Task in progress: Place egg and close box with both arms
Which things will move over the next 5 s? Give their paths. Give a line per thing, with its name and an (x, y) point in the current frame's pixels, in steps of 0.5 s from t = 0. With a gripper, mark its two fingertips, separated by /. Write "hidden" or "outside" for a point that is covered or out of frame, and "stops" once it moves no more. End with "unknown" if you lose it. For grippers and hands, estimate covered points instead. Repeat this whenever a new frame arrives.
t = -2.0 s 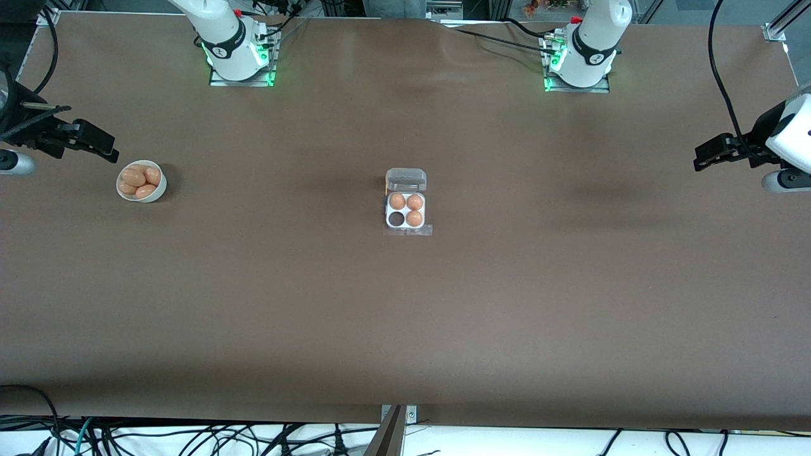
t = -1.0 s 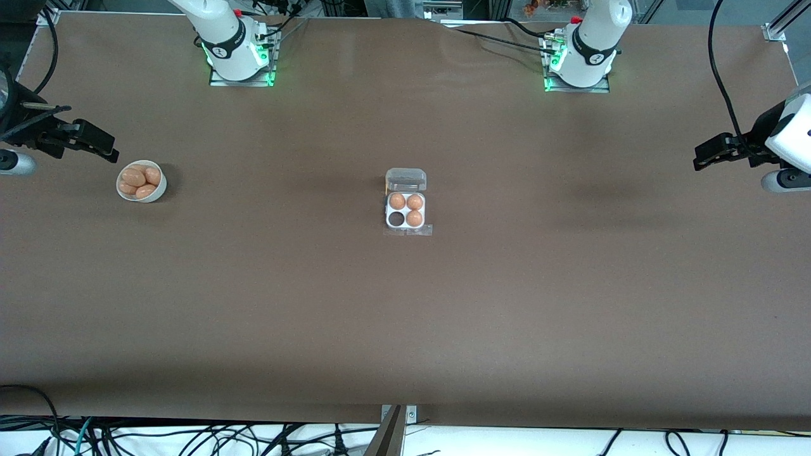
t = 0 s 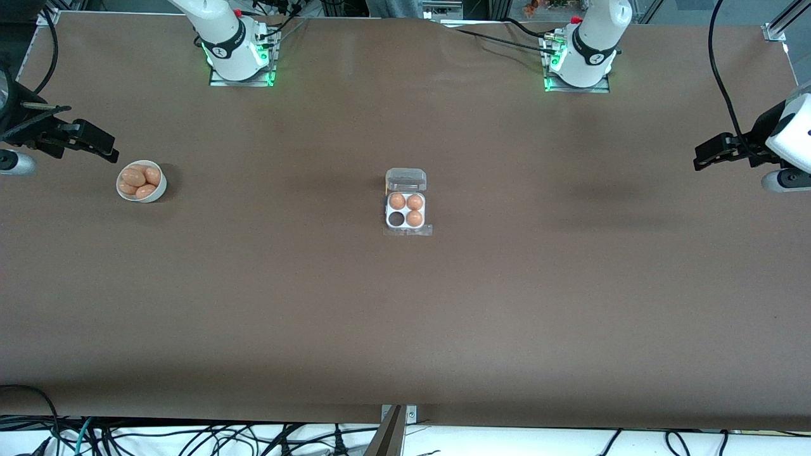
robot's right gripper: (64, 154)/(114, 158) (64, 154)/(114, 158) (67, 156)/(117, 160) (79, 171)/(124, 178) (84, 189)/(124, 193) (84, 184)/(121, 184) (97, 182)/(132, 180) (107, 181)/(141, 177) (112, 180)/(142, 177) (120, 176)/(142, 174) (123, 175)/(143, 173)

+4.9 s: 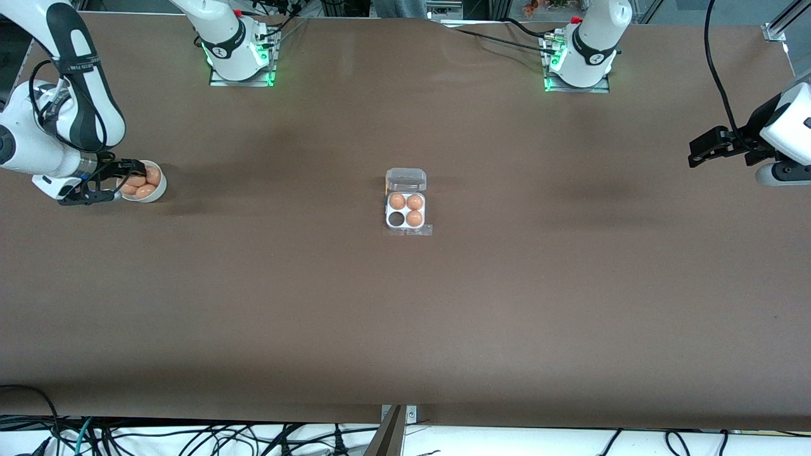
brown egg: (133, 177) (133, 177) (131, 177) (196, 188) (262, 199) (342, 207) (391, 211) (397, 216) stops
robot's left gripper: (692, 162)/(745, 160) (692, 162)/(745, 160) (691, 164)/(743, 161) (691, 164)/(743, 161) (691, 164)/(743, 161) (691, 164)/(743, 161) (691, 164)/(743, 161) (691, 164)/(742, 161) (688, 160)/(732, 159) (692, 161)/(721, 160) (672, 161)/(683, 160)
robot's right gripper: (123, 175)/(143, 173) (126, 174)/(142, 173) (122, 171)/(138, 169) (130, 184)/(148, 183) (223, 195)/(242, 198) (333, 195)/(350, 201) (390, 203)/(407, 208) (392, 209)/(408, 213) (388, 209)/(412, 215) (375, 219)/(408, 227) (311, 246)/(348, 253)

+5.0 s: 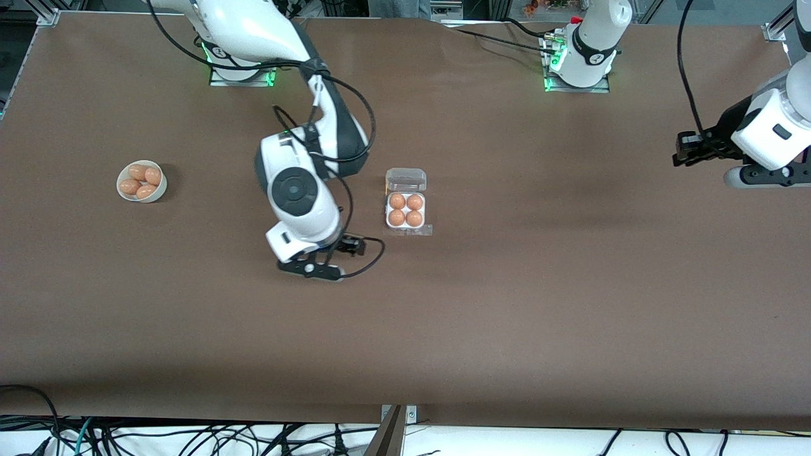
robot's left gripper: (673, 161)/(684, 160) (612, 159)/(620, 159) (527, 146)/(535, 145) (475, 130)/(476, 130) (440, 136)/(440, 136) (420, 138)/(421, 138) (410, 145)/(410, 145) (403, 156)/(403, 156) (407, 163)/(408, 163) (410, 181)/(411, 181) (417, 206)/(424, 204)
robot's right gripper: (313, 245)/(350, 252) (233, 254)/(272, 262) (139, 218)/(183, 225) (59, 148)/(106, 159) (61, 139)/(109, 147) (71, 145)/(119, 153) stops

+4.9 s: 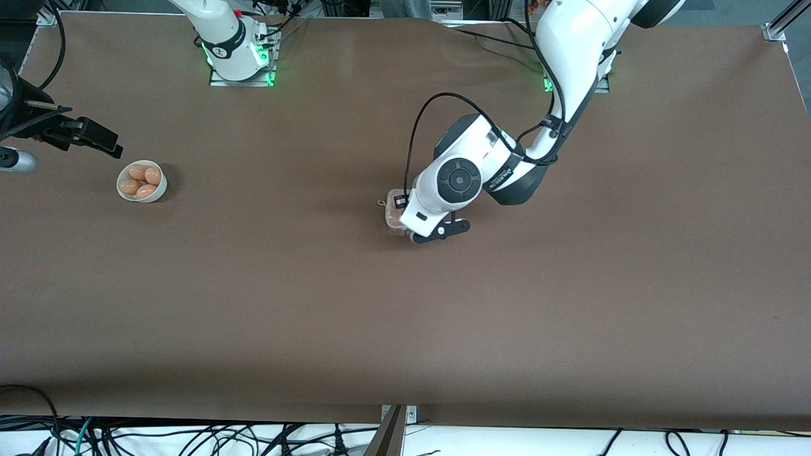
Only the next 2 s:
robot's left gripper: (414, 200)/(417, 199) (465, 227)/(495, 217) (583, 246)/(625, 231) (647, 244)/(692, 229) (688, 217)/(737, 210)

